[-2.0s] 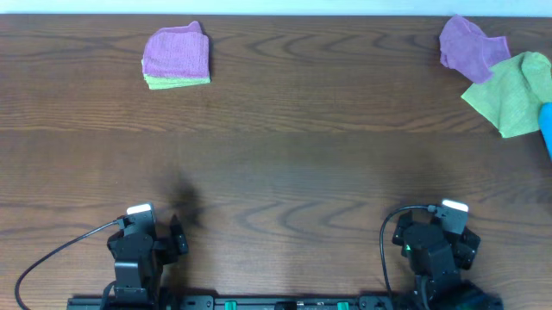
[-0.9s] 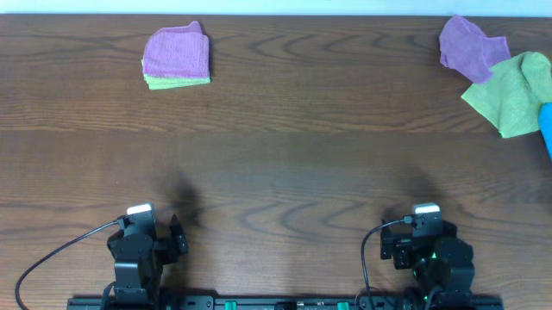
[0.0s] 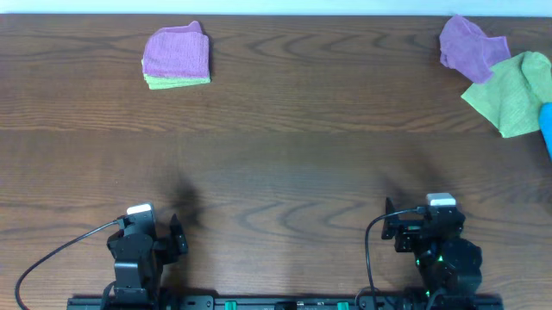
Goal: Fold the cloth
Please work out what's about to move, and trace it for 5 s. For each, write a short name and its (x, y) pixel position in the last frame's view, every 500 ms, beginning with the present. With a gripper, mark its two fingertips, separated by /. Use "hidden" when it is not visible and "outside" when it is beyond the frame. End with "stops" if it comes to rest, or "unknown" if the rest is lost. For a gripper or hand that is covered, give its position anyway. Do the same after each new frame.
purple cloth: (472, 49) (472, 49) (472, 49) (472, 49) (472, 49) (472, 49) (472, 49) (472, 49) (472, 47) (408, 58) (338, 108)
robot's right gripper: (389, 200)/(435, 199) (387, 203)/(431, 205) (399, 191)/(438, 202) (447, 132)/(490, 157) (485, 91)/(532, 115) (469, 57)/(516, 58) (448, 55)/(490, 47) (441, 54)/(472, 45) (457, 57)/(457, 57) (411, 44)/(411, 44) (323, 67)/(323, 67)

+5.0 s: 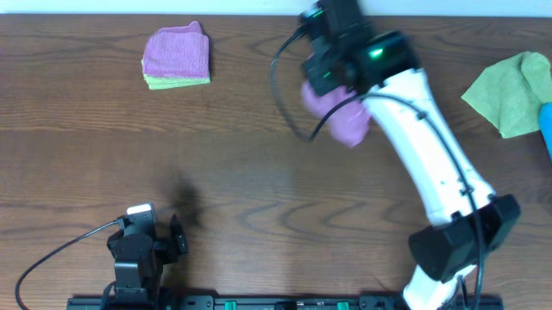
purple cloth: (338, 108) (300, 109) (304, 95) (305, 149) (305, 149) (305, 149) (305, 149) (304, 150) (298, 160) (293, 185) (289, 201)
robot's right gripper: (323, 67)/(323, 67) (301, 114)/(301, 114) (321, 66)/(321, 66) (278, 149)/(312, 120) (300, 148)/(329, 127) (297, 155)/(316, 133) (304, 150)/(322, 131) (306, 148)/(313, 140) (298, 153)/(299, 153) (261, 227)/(269, 204) (270, 227)/(286, 189)

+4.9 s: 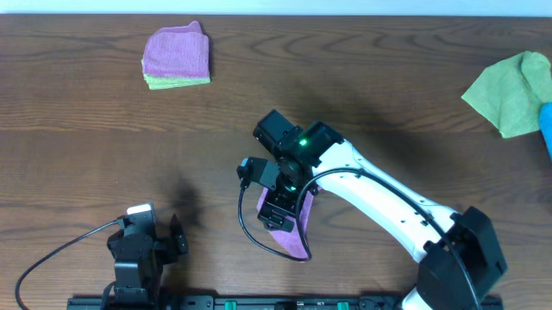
purple cloth: (289, 201) (289, 201) (289, 201) (289, 201) (289, 200) (285, 199) (278, 203) (286, 131) (364, 99) (315, 124) (326, 137)
robot's right gripper: (267, 229)/(282, 191) (278, 195)/(305, 169) (296, 180)/(337, 177) (295, 182)/(307, 185) (278, 173)/(278, 173) (233, 199)/(233, 199) (225, 195)/(225, 195) (292, 73)/(292, 73) (386, 32)/(386, 32) (319, 85)/(319, 85) (328, 83)/(328, 83)

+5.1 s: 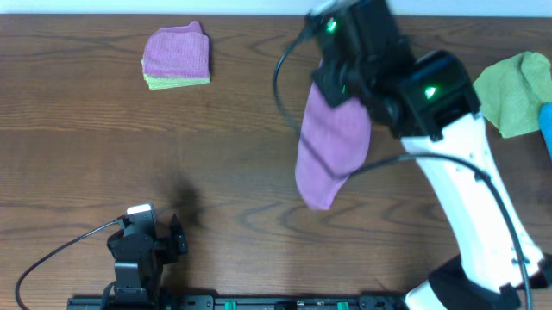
purple cloth: (333, 138) (342, 50) (309, 174) stops
robot's left gripper: (132, 225)/(174, 217) (132, 225)/(174, 217) (132, 225)/(174, 217) (132, 225)/(174, 217) (132, 225)/(174, 217) (132, 225)/(174, 217) (155, 205)/(191, 198) (183, 213)/(216, 207) (201, 224)/(233, 218) (212, 222)/(248, 219) (234, 215)/(265, 205)
robot's right gripper: (335, 54)/(335, 54) (363, 36)/(363, 36) (263, 173)/(286, 133) (289, 162)/(332, 145) (314, 183)/(361, 170) (321, 188)/(369, 175) (316, 186)/(364, 177) (317, 182)/(364, 176) (321, 179)/(369, 173) (318, 177)/(363, 175) (328, 170)/(373, 170)

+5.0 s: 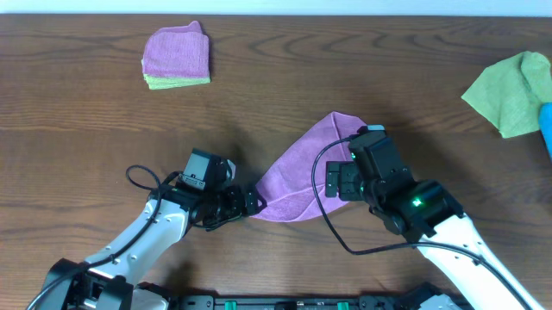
robot's left gripper: (234, 215)/(265, 205) (242, 214)/(266, 202) (247, 222)/(271, 206) (242, 208)/(265, 191) (246, 210)/(269, 189) (246, 200)/(271, 182) (244, 192)/(270, 177) (240, 175)/(266, 165) (232, 174)/(258, 164) (219, 182)/(246, 174) (220, 188)/(247, 180)
robot's right gripper: (328, 170)/(373, 170) (329, 171)/(374, 169) (330, 173)/(375, 170) (332, 175)/(377, 172) (342, 177)/(372, 179) (327, 175)/(342, 182) (334, 171)/(348, 177) (339, 166)/(351, 172) (339, 158)/(339, 158) (302, 109)/(302, 109) (263, 109)/(263, 109)

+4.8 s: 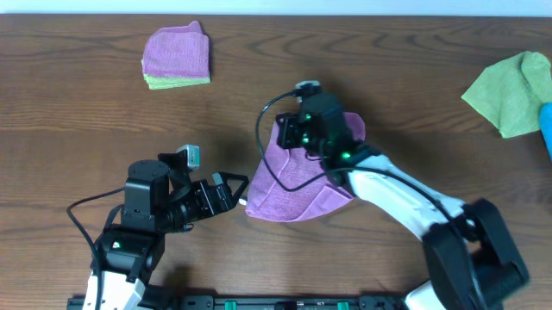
purple cloth: (305, 168) (299, 164) stops
robot's left gripper: (220, 188)/(247, 180) (220, 188)/(247, 180) (225, 191)/(251, 183) (248, 196)/(272, 187) (252, 176)/(278, 168) (250, 170)/(276, 162) (250, 171)/(276, 162) (250, 178)/(275, 167) (258, 196)/(281, 180) (264, 229)/(291, 211) (246, 225)/(275, 203)
robot's right gripper: (277, 117)/(277, 117) (246, 97)/(265, 95) (241, 131)/(277, 124) (296, 161)/(333, 144) (311, 184)/(340, 161) (313, 195)/(335, 177) (325, 209)/(335, 201) (328, 225)/(354, 216) (325, 205)/(347, 200) (320, 183)/(337, 181) (328, 164)/(347, 162)

